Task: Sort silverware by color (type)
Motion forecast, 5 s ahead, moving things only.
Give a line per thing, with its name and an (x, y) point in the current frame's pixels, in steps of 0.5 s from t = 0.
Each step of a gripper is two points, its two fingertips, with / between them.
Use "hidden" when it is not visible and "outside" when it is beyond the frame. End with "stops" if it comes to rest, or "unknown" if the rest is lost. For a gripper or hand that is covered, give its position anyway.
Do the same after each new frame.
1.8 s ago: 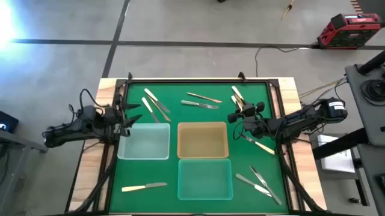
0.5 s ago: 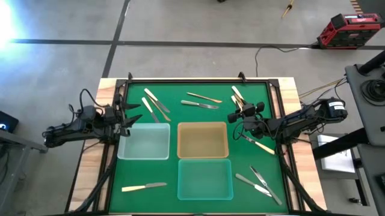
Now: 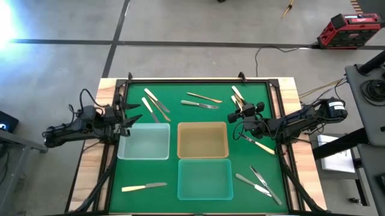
robot's right gripper: (236, 101)/(240, 99) (235, 101)/(239, 99) (226, 107)/(230, 105) (214, 113)/(216, 111) (228, 101)/(231, 99) (250, 121)/(254, 119) (234, 113)/(238, 111) (233, 107)/(236, 105) (233, 102)/(237, 100) (233, 106)/(236, 104) (233, 105)/(235, 104)

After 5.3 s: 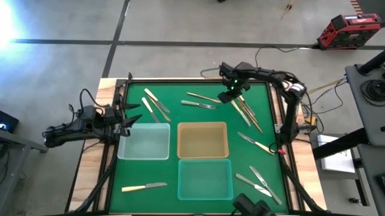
cream-handled knife: (240, 112) (226, 115) (212, 118) (208, 131) (204, 141) (202, 144) stops
robot's right gripper: (230, 100)/(232, 99) (223, 96)/(224, 95) (203, 114)/(204, 112) (191, 133)/(191, 131) (193, 135)/(195, 131) (210, 109)/(213, 104) (231, 87)/(236, 84) (237, 91)/(241, 88) (234, 92)/(238, 89) (235, 93)/(236, 92) (231, 87)/(232, 86)

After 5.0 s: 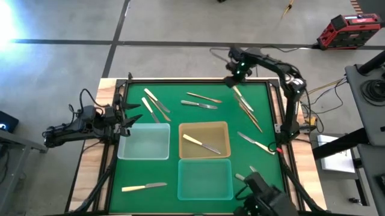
cream-handled knife: (242, 97) (219, 110) (210, 130) (209, 137) stops
robot's right gripper: (230, 86)/(232, 85) (209, 98)/(209, 97) (197, 130)/(198, 128) (196, 136)/(197, 134) (197, 126)/(200, 118) (225, 106)/(229, 100) (246, 110)/(251, 105) (256, 124)/(262, 121) (252, 126)/(258, 123) (253, 130)/(259, 126) (255, 130)/(256, 130)

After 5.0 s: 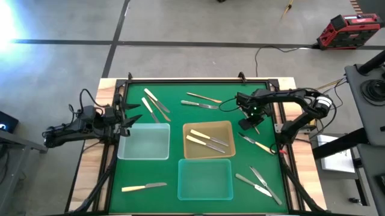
slim copper knife: (248, 118) (244, 114) (229, 112) (212, 141) (208, 166) (206, 180) (204, 178) stops
robot's right gripper: (255, 130)/(256, 130) (249, 124)/(249, 124) (231, 124)/(231, 124) (216, 154)/(216, 154) (217, 172)/(217, 172) (219, 180)/(219, 180) (221, 180)/(220, 177) (220, 138)/(221, 134) (242, 114)/(244, 112) (250, 134)/(252, 132) (255, 145)/(260, 141)

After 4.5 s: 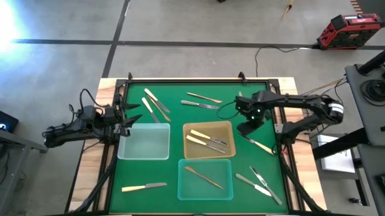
cream-handled knife: (256, 143) (256, 143) (256, 143) (256, 142) (252, 138) (231, 126) (214, 133) (210, 148) (209, 152) stops
robot's right gripper: (250, 134)/(252, 132) (255, 145)/(260, 141) (259, 148)/(264, 143) (261, 147)/(263, 145) (255, 143)/(256, 142) (223, 125)/(224, 124) (214, 137)/(214, 136) (215, 147)/(215, 144) (238, 151)/(241, 145) (263, 179)/(267, 175) (261, 192)/(264, 187)

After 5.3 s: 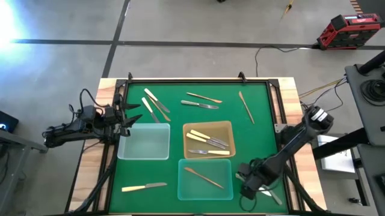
green-handled knife: (253, 185) (254, 185) (254, 185) (255, 185) (255, 187) (255, 187) (254, 187) (253, 186) (254, 185) (250, 170) (231, 151)
robot's right gripper: (248, 185)/(251, 180) (241, 184)/(243, 180) (237, 178)/(239, 174) (238, 179)/(240, 175) (239, 177)/(239, 177) (238, 178)/(239, 177) (236, 178)/(237, 177) (237, 179)/(237, 178) (237, 179)/(237, 179) (243, 169)/(243, 169) (225, 137)/(225, 136)

